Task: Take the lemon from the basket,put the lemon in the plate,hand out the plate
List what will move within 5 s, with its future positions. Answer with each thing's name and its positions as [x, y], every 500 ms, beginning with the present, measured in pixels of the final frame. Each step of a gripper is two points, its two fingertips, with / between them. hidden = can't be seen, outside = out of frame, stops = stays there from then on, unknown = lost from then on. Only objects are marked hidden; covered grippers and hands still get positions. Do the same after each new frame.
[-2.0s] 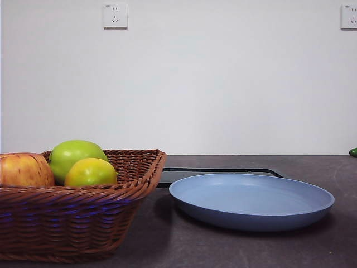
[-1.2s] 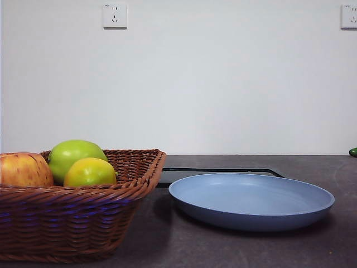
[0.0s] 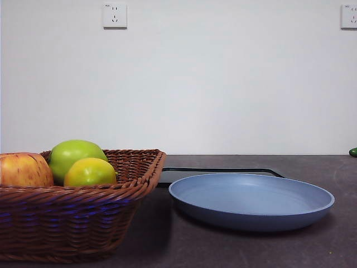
yellow-green lemon: [90, 181] [90, 181] [90, 181] [90, 181] [90, 181] [90, 181] [89, 181] [145, 85] [207, 68] [231, 94] [245, 110]
blue plate: [252, 202] [252, 202] [252, 202] [252, 202] [263, 171] [267, 114] [268, 106] [268, 128] [243, 135] [221, 128] [230, 134]
left gripper: outside [20, 13]/[51, 0] [24, 54]/[56, 19] [31, 61]/[63, 27] [44, 62]/[78, 23] [62, 148]/[107, 125] [64, 182]/[123, 177] [136, 104]/[174, 81] [191, 87]/[238, 66] [203, 106]/[259, 86] [196, 65]/[243, 29]
right gripper: outside outside [316, 150]/[341, 163] [313, 187]/[321, 190] [325, 157]/[330, 159] [332, 99]/[336, 101] [333, 91]/[338, 93] [333, 111]/[337, 113] [310, 122]/[315, 124] [292, 115]/[297, 117] [299, 119]/[303, 121]

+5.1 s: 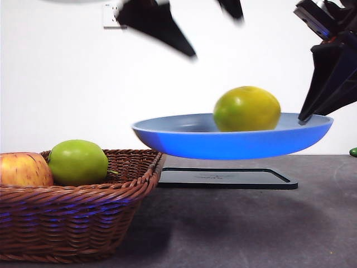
yellow-green lemon: [247, 112] [267, 121] [223, 136] [222, 159] [231, 161] [239, 162] stops
blue plate: [233, 136] [241, 134] [224, 143] [225, 166] [232, 168] stops
left gripper: [195, 56]/[240, 19] outside outside outside outside outside outside [57, 18]/[89, 0] [20, 40]/[50, 0] [14, 20]/[45, 0] outside
right gripper: [301, 120]/[305, 122] [297, 121]/[302, 124] [270, 135]/[273, 137] [270, 158]/[274, 159] [276, 161]/[287, 165] [291, 161]/[312, 169] [308, 162]/[331, 168] outside [327, 22]/[356, 36] [339, 36]/[356, 50] [339, 36]/[356, 50]

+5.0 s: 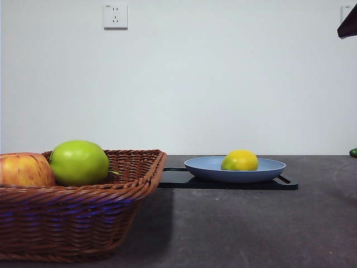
right gripper: [339, 36]/[356, 50] [339, 36]/[356, 50] [339, 36]/[356, 50] [341, 34]/[356, 48] [349, 25]/[356, 39] outside outside outside outside outside outside

